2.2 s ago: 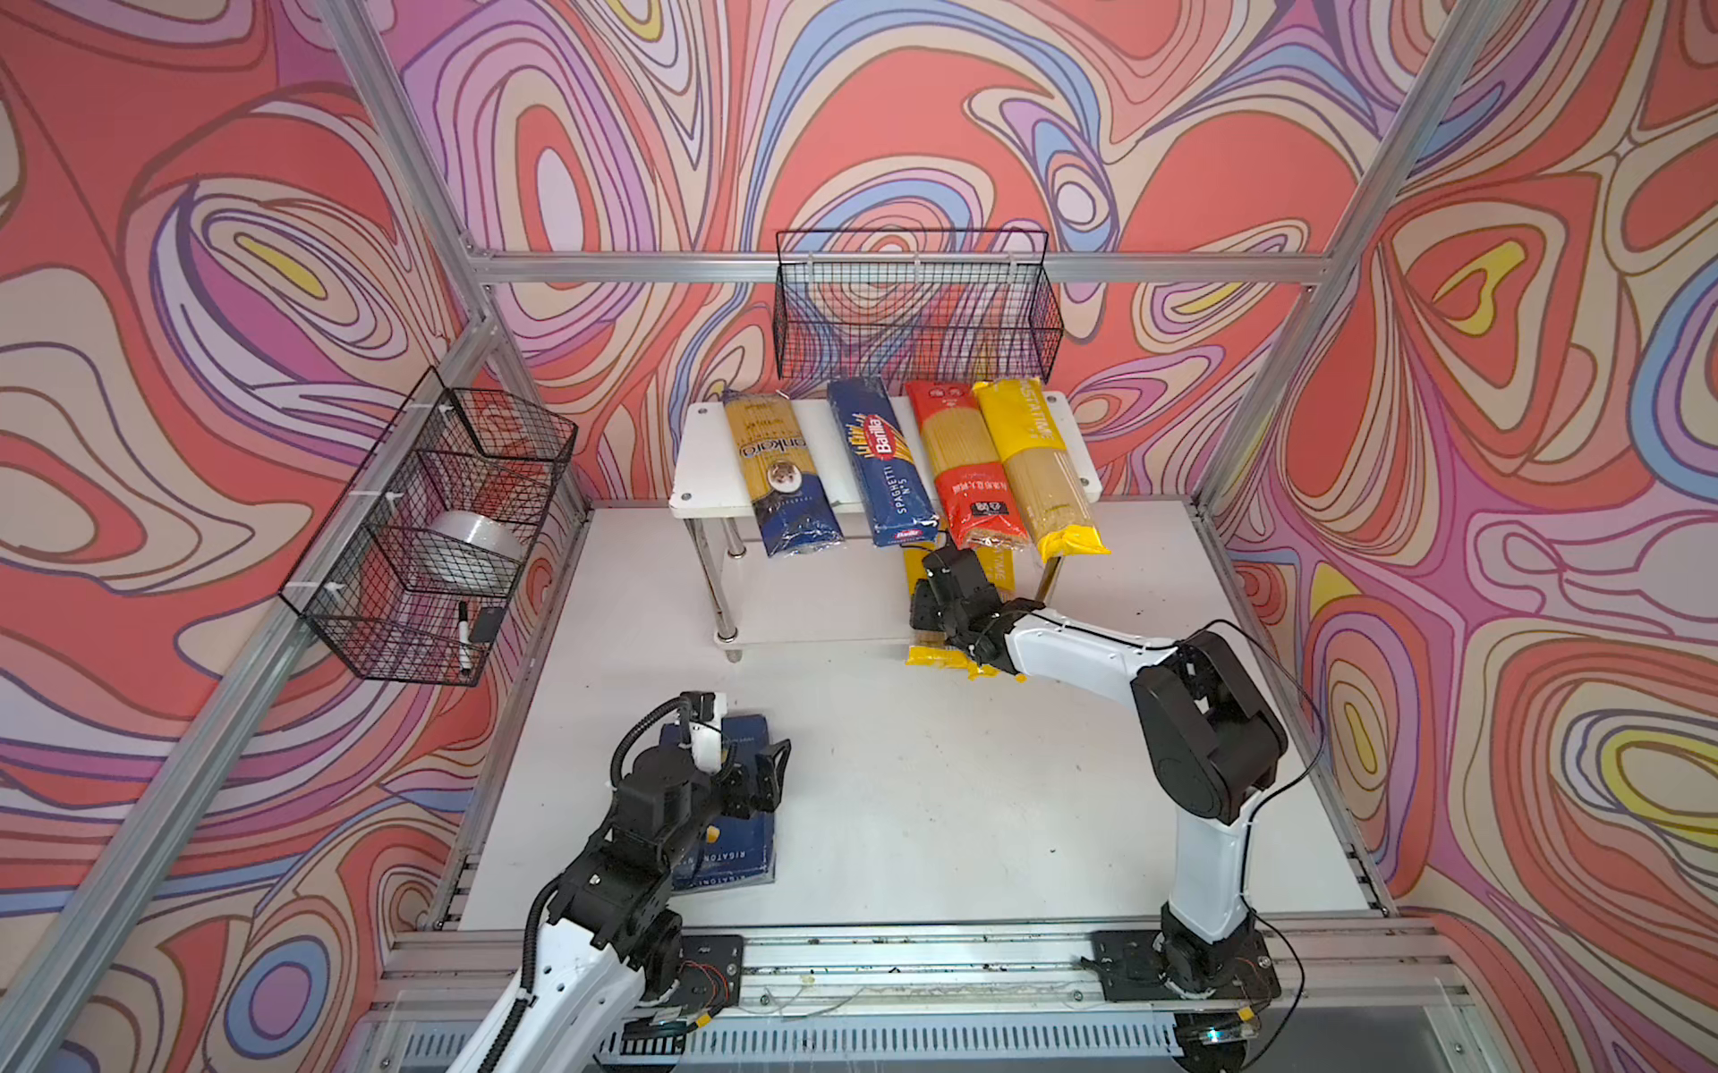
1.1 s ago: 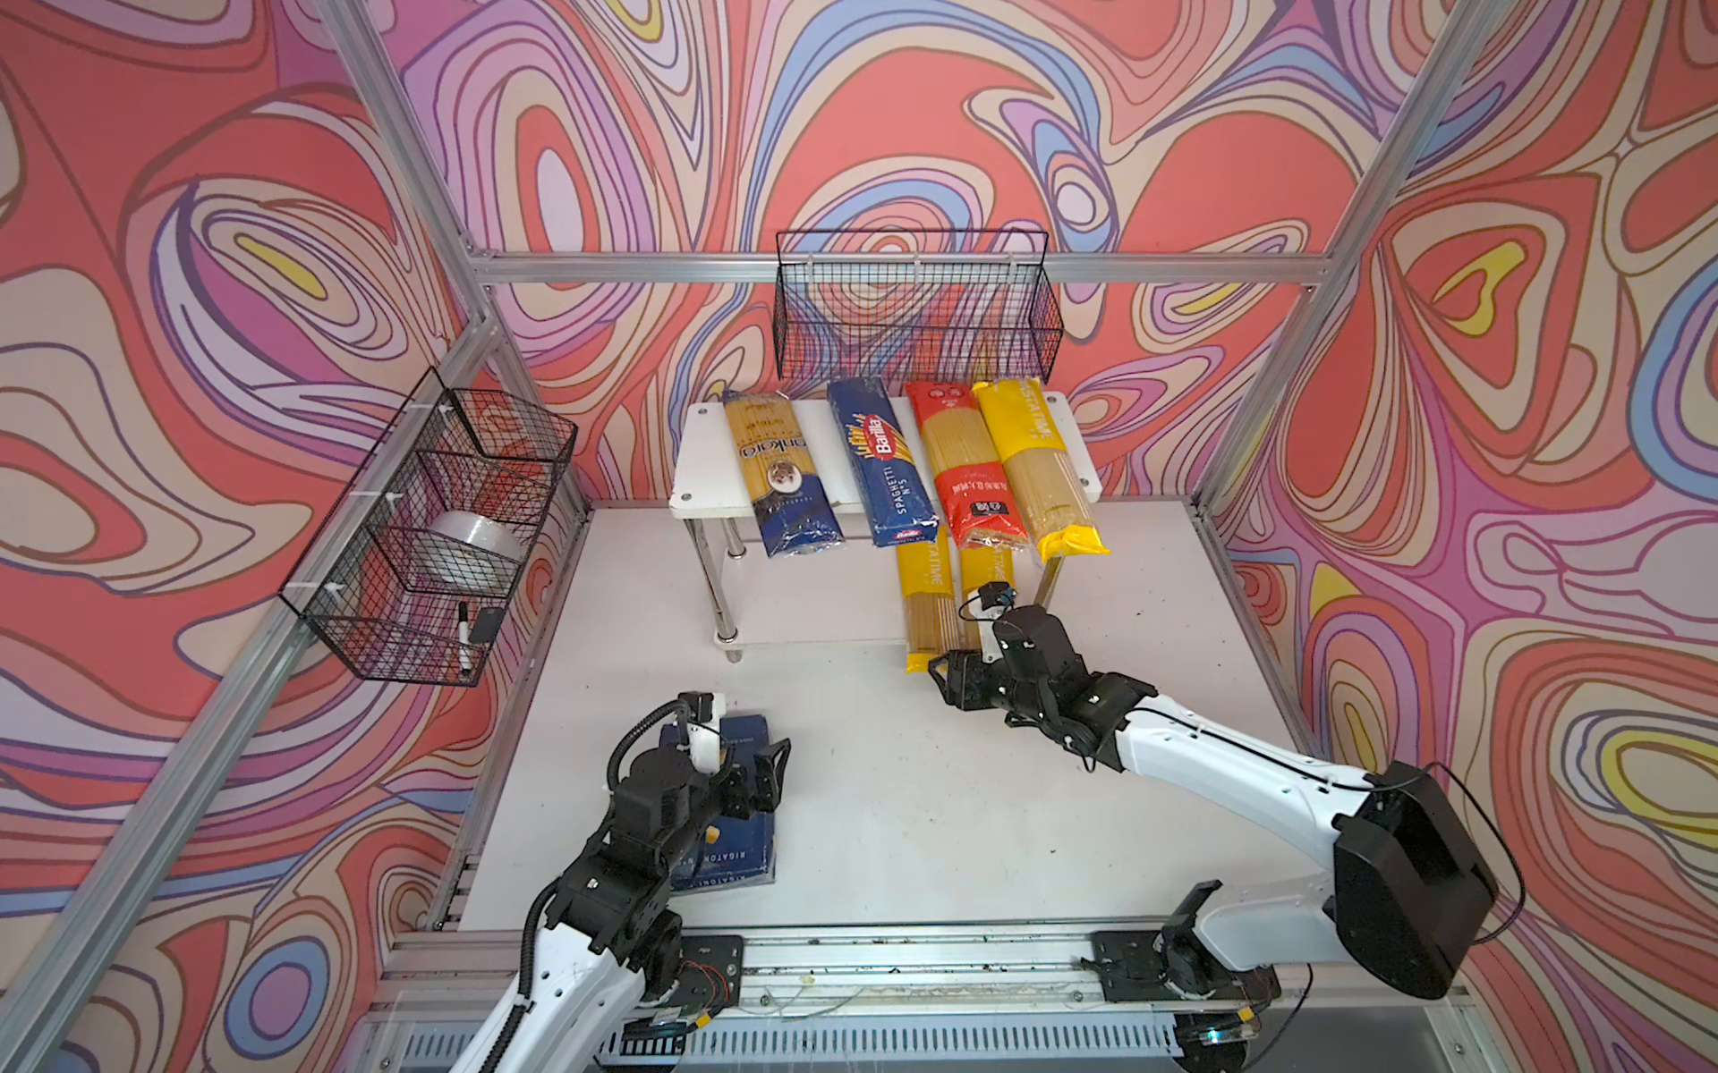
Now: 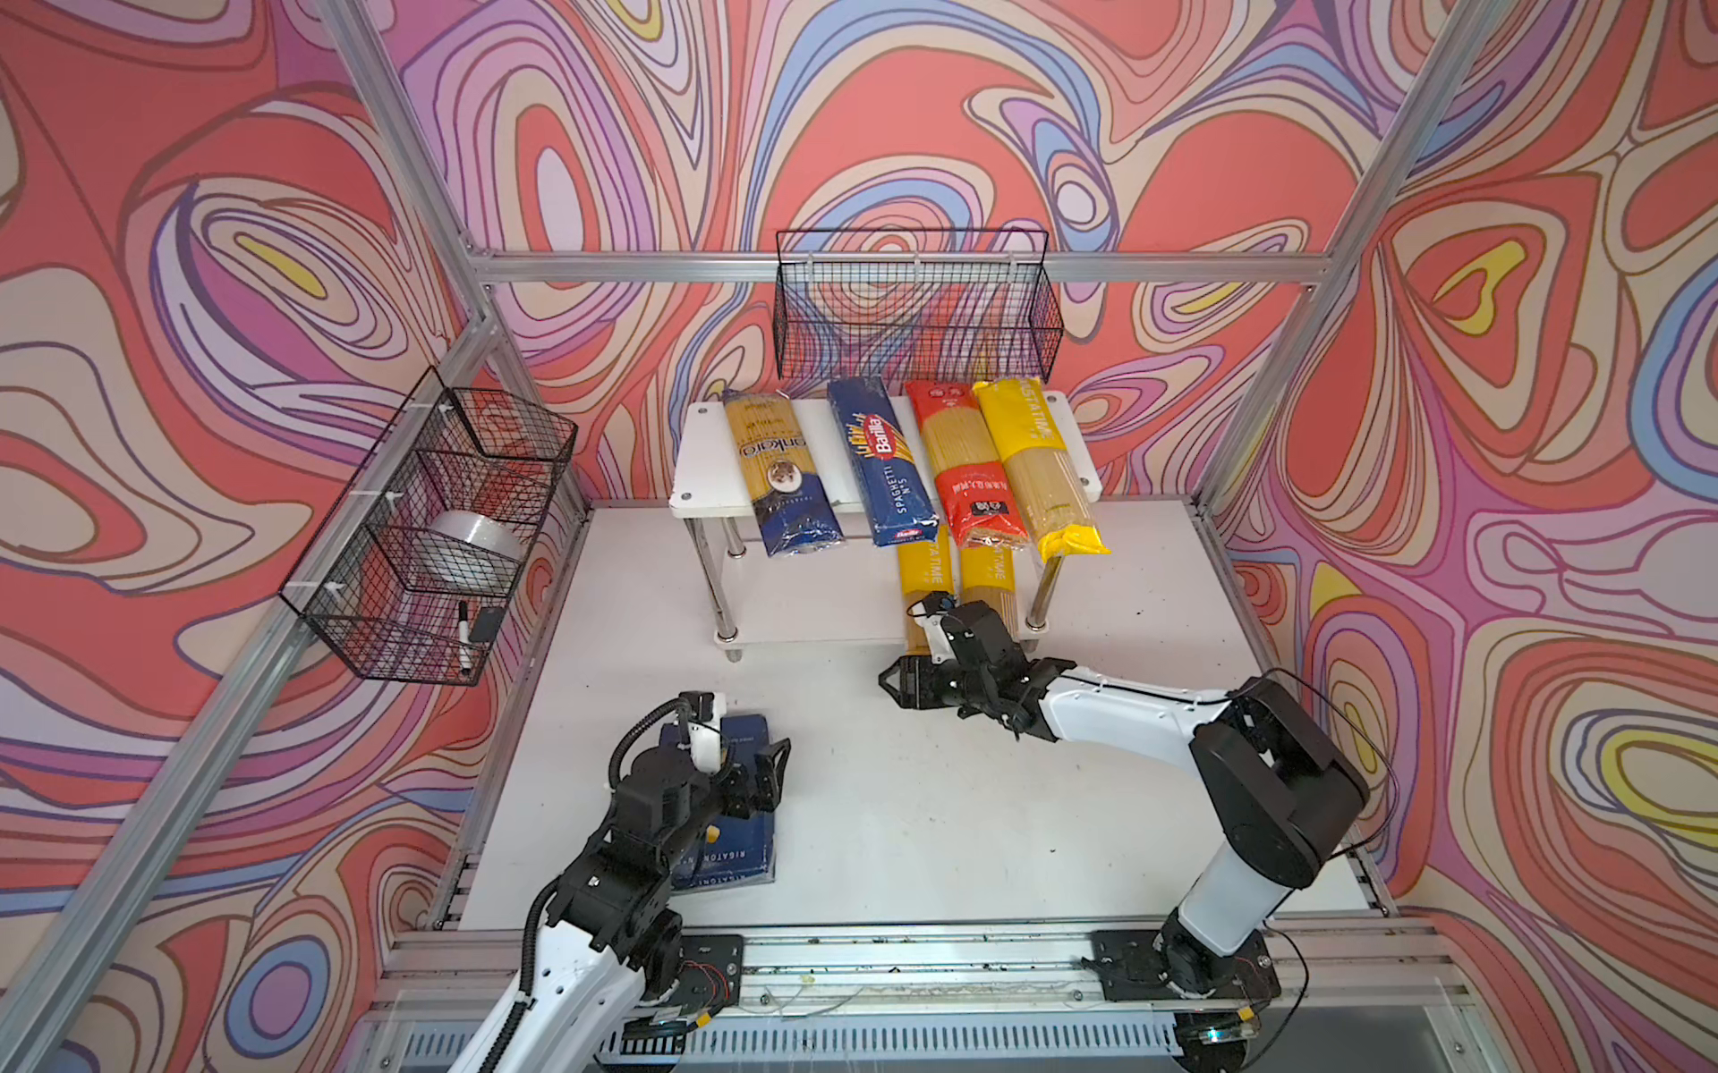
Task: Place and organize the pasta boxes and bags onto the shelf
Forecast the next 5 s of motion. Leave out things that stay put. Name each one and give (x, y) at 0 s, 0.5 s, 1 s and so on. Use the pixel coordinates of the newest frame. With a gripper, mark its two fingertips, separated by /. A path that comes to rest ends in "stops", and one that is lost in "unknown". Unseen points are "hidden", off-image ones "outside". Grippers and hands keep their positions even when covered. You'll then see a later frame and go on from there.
blue Barilla pasta box: (714, 799) (714, 799) (714, 799) (714, 799) (714, 799) (714, 799) (715, 799) (724, 796) (766, 787) (821, 783) (828, 781)
robot's left gripper: (723, 734)/(787, 744) (722, 735)/(786, 744) (713, 738)/(779, 742) (659, 783)/(729, 754) (629, 796)/(697, 753) (631, 783)/(693, 737) (653, 772)/(714, 733) (679, 753)/(738, 720) (731, 734)/(787, 714) (808, 713)/(866, 711) (738, 718)/(808, 711)
robot's right gripper: (881, 680)/(911, 677) (873, 686)/(905, 681) (870, 783)/(903, 766) (861, 786)/(893, 765) (812, 804)/(841, 781) (782, 807)/(811, 786) (763, 811)/(792, 792) (756, 807)/(786, 790) (796, 800)/(826, 788) (856, 807)/(885, 796) (907, 789)/(944, 768)

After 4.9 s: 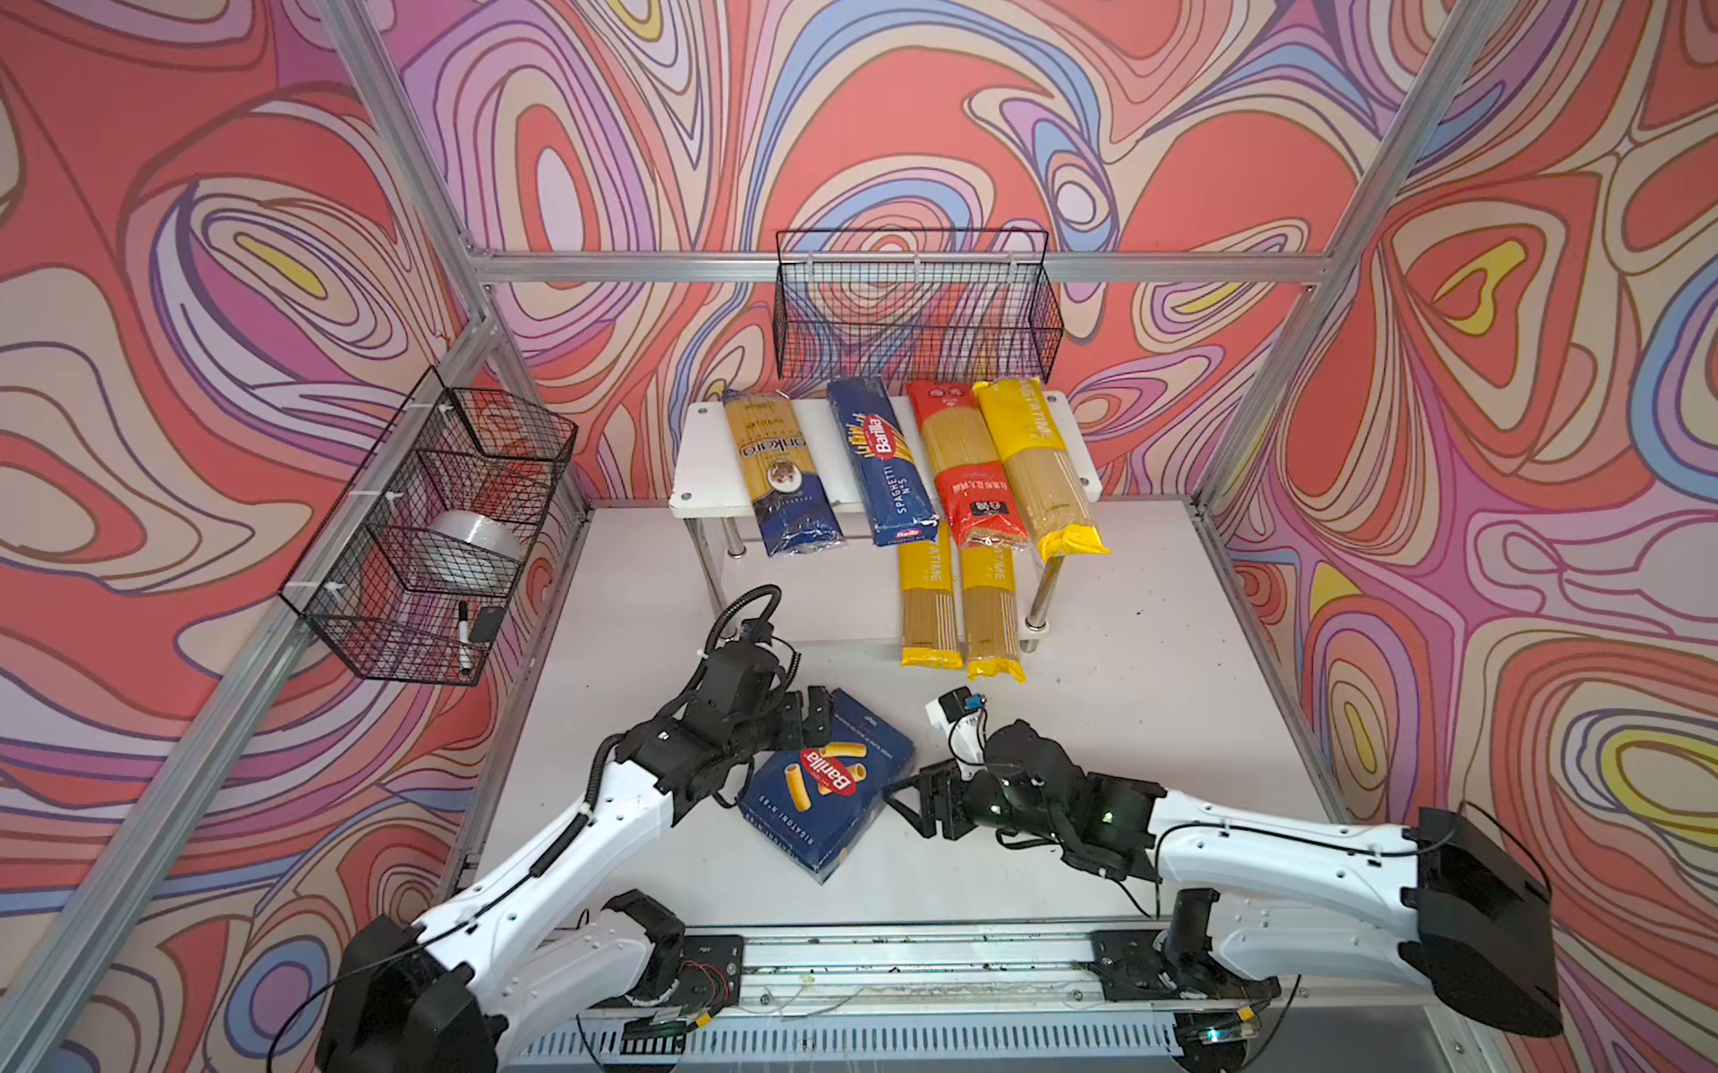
blue Barilla pasta box: (827, 781) (832, 781) (832, 781) (833, 780) (841, 775) (844, 771) (850, 767) (863, 763) stops
robot's left gripper: (766, 705)/(833, 703) (717, 798)/(781, 776) (733, 820)/(794, 797) (752, 822)/(811, 803) (757, 798)/(819, 784) (755, 770)/(819, 758) (775, 811)/(836, 801) (790, 757)/(856, 752) (765, 795)/(828, 785) (785, 800)/(844, 794) (792, 791)/(853, 790)
robot's right gripper: (884, 793)/(918, 777) (934, 743)/(974, 725) (890, 739)/(926, 717) (876, 747)/(910, 725) (889, 769)/(919, 747) (921, 785)/(954, 766) (899, 766)/(930, 748) (918, 798)/(943, 783) (924, 795)/(954, 782) (909, 795)/(936, 783) (903, 803)/(931, 790)

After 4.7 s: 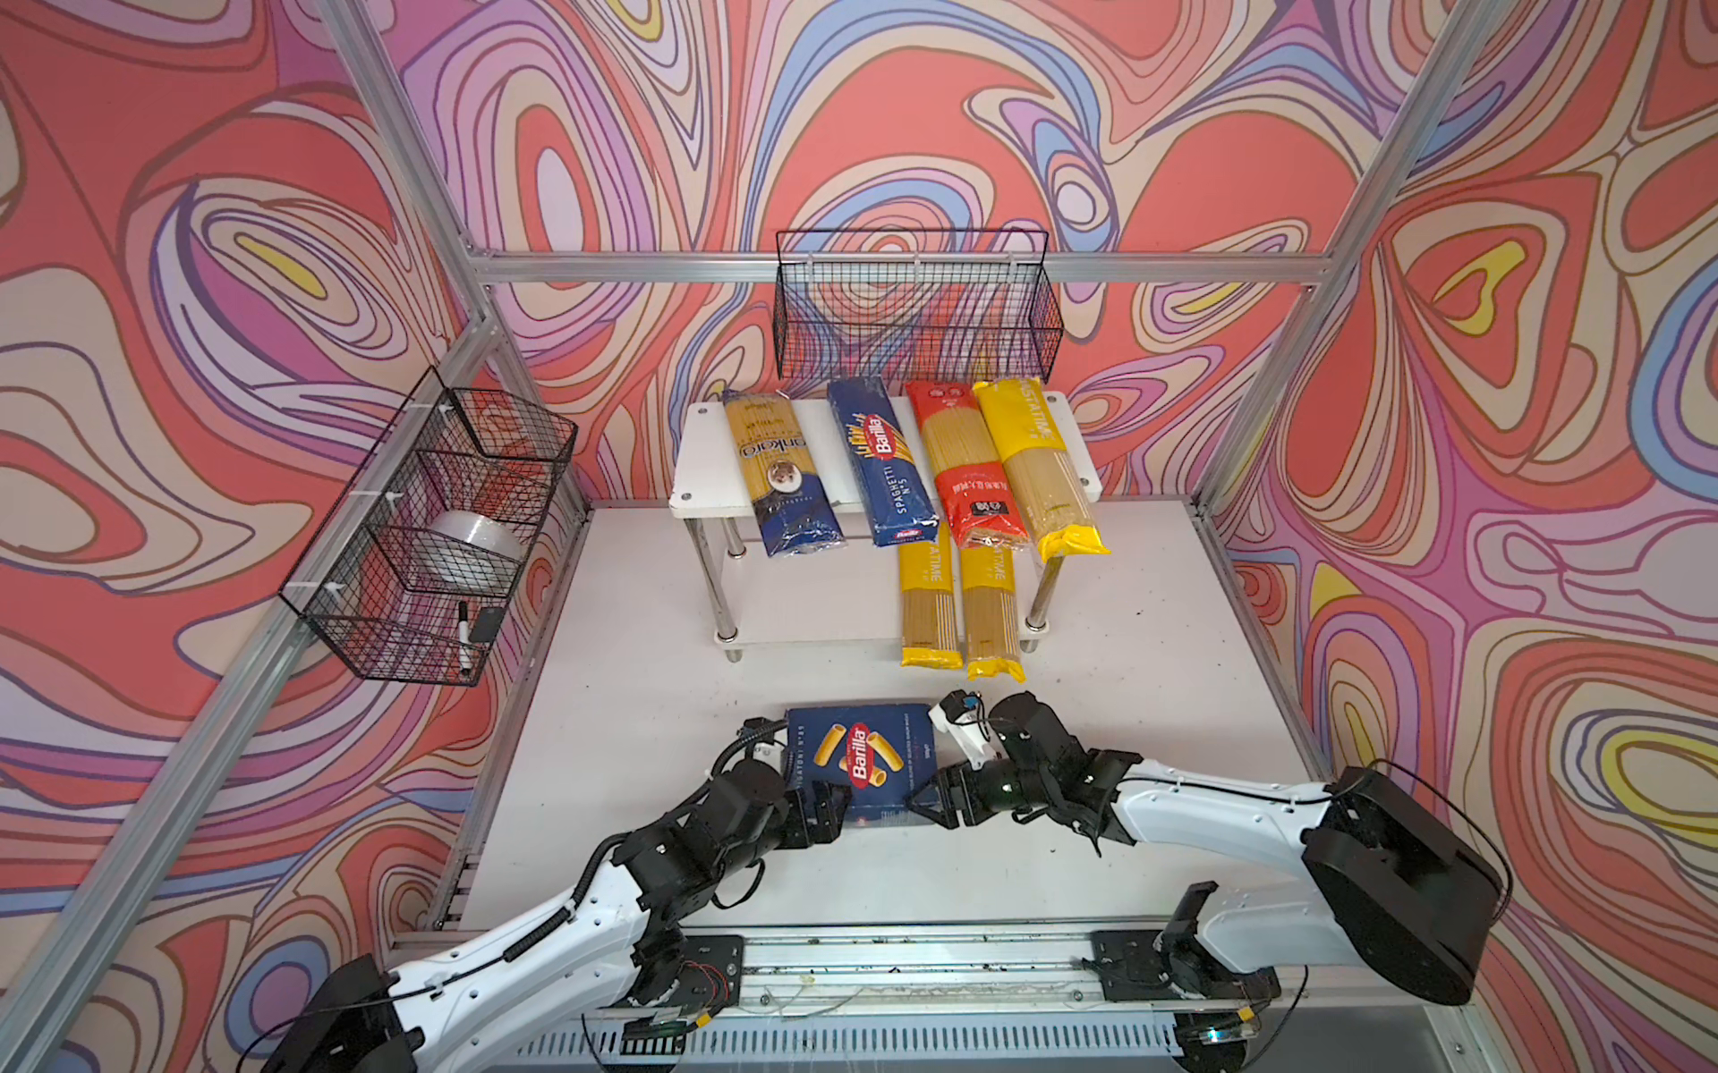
blue Barilla pasta box: (862, 759) (862, 756) (848, 751) (844, 747) (841, 737) (836, 716) (830, 698) (824, 681) (821, 652) (818, 626) (812, 616)
robot's left gripper: (789, 796)/(849, 791) (795, 787)/(856, 789) (787, 784)/(849, 787) (781, 783)/(844, 786) (782, 765)/(847, 769) (776, 748)/(843, 754) (776, 729)/(845, 740) (768, 713)/(840, 725) (771, 685)/(843, 699) (766, 667)/(837, 679) (764, 659)/(832, 671)
robot's right gripper: (904, 804)/(932, 791) (901, 798)/(929, 786) (884, 788)/(915, 775) (874, 767)/(905, 754) (875, 754)/(908, 743) (867, 726)/(900, 715) (866, 706)/(899, 695) (853, 689)/(888, 679) (849, 660)/(886, 651) (842, 641)/(879, 632) (838, 633)/(875, 623)

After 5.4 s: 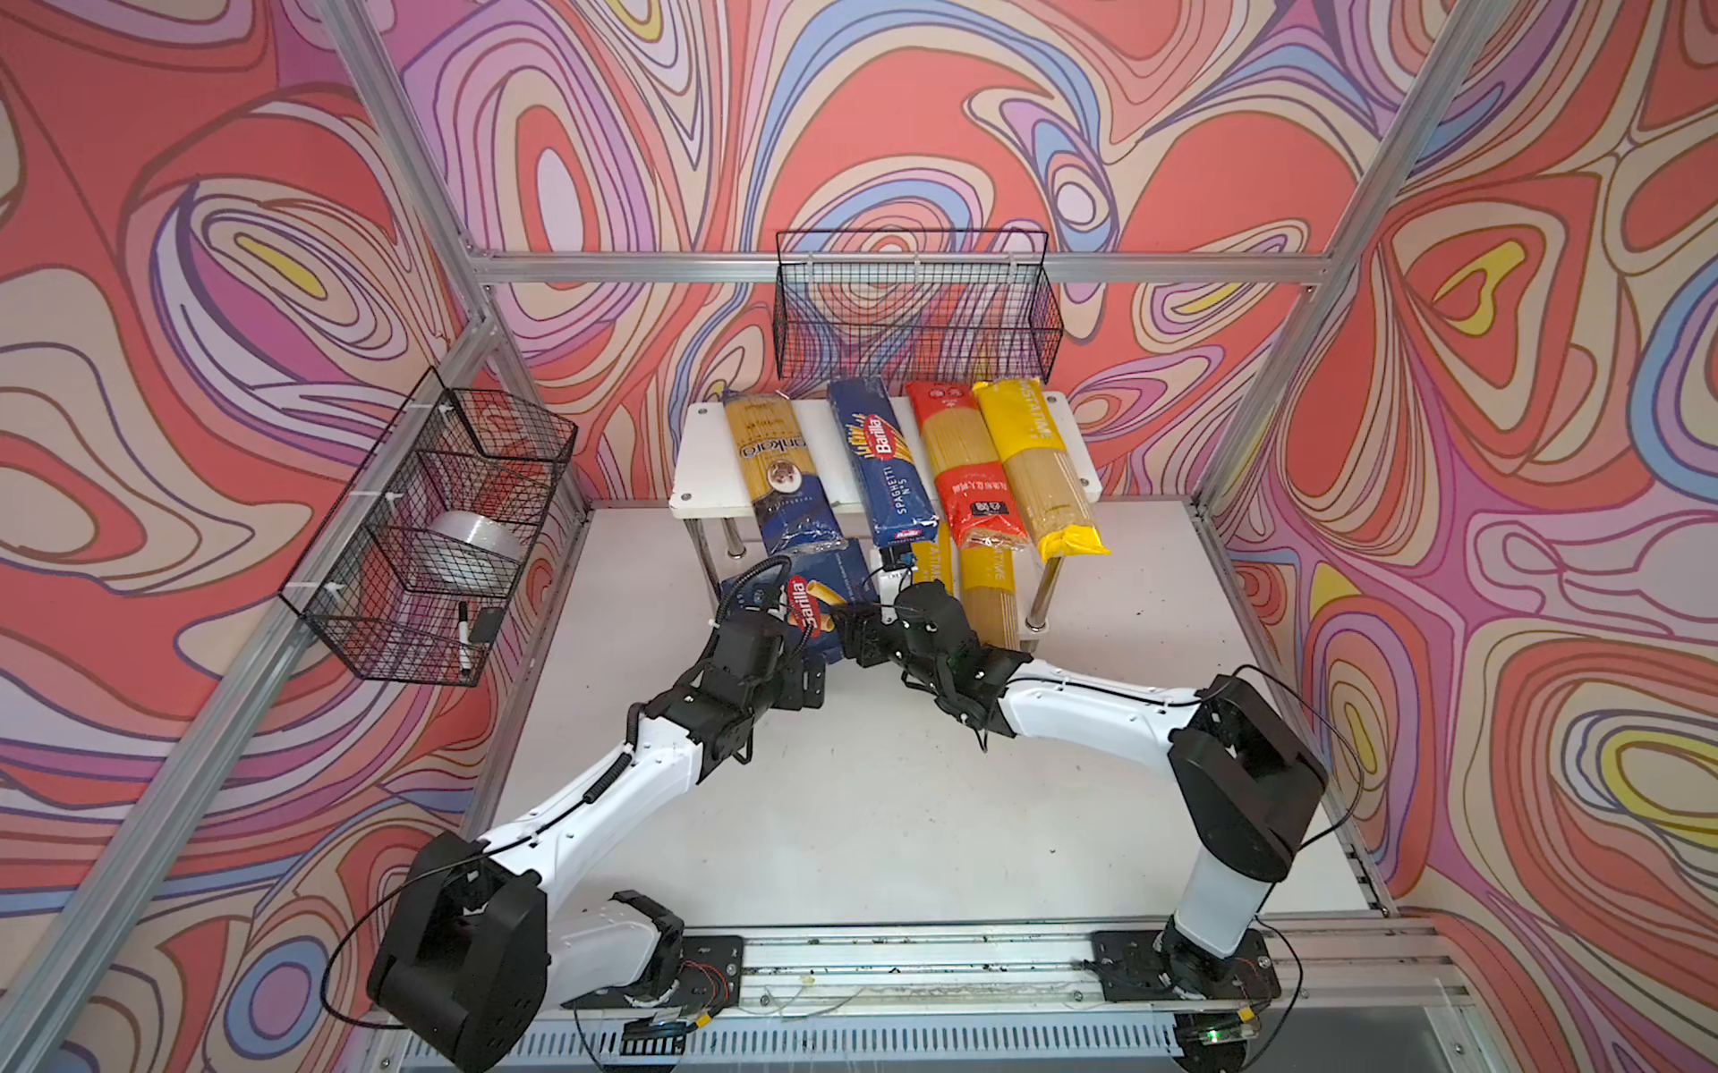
robot's left gripper: (756, 652)/(824, 660) (748, 638)/(815, 641) (758, 637)/(822, 638) (755, 619)/(821, 619) (740, 596)/(809, 594) (710, 653)/(781, 646) (680, 735)/(748, 717) (673, 760)/(741, 739) (669, 761)/(737, 739) (663, 760)/(734, 739) (630, 722)/(705, 701)
robot's right gripper: (827, 614)/(864, 604) (821, 608)/(859, 599) (825, 604)/(867, 594) (831, 611)/(878, 603) (834, 628)/(881, 616) (826, 690)/(865, 670) (771, 706)/(802, 684) (730, 685)/(760, 665) (733, 661)/(762, 643) (753, 675)/(782, 656) (921, 670)/(966, 652)

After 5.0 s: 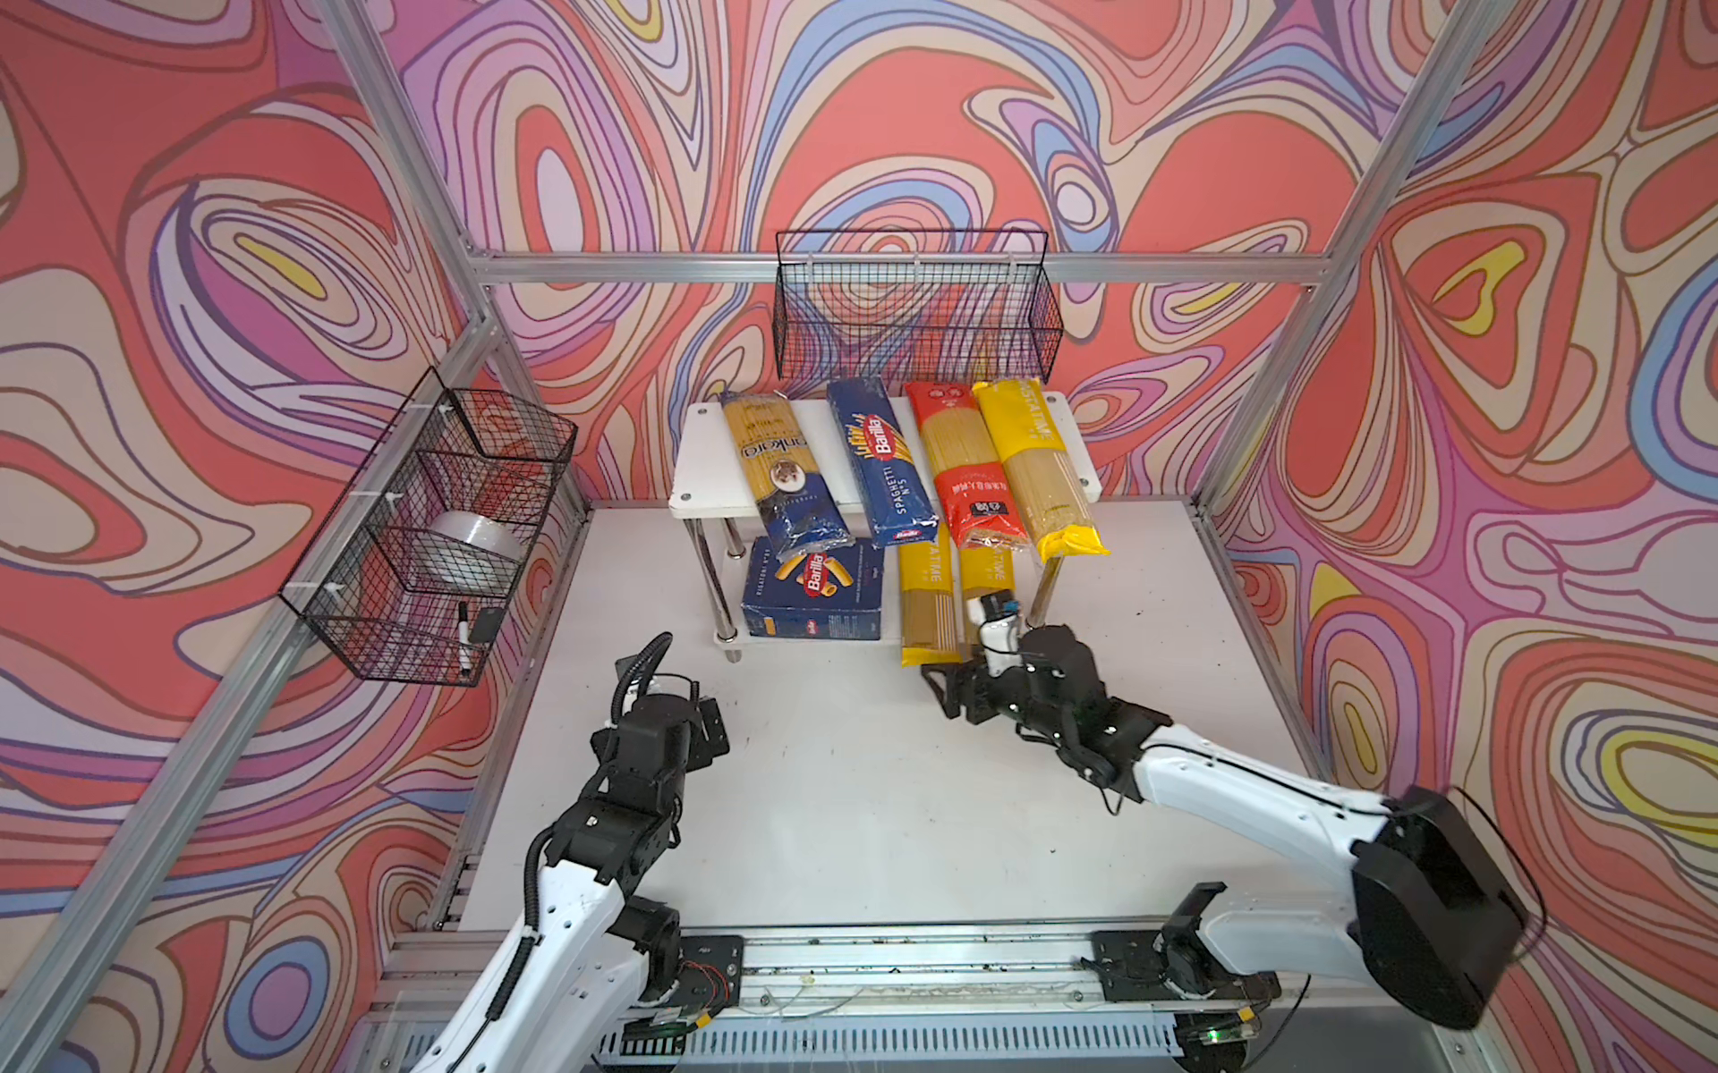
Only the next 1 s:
robot's left gripper: (630, 722)/(706, 701) (595, 742)/(664, 713) (644, 679)/(710, 669)
robot's right gripper: (921, 670)/(966, 652) (1082, 632)/(1145, 638) (1082, 635)/(1141, 638)

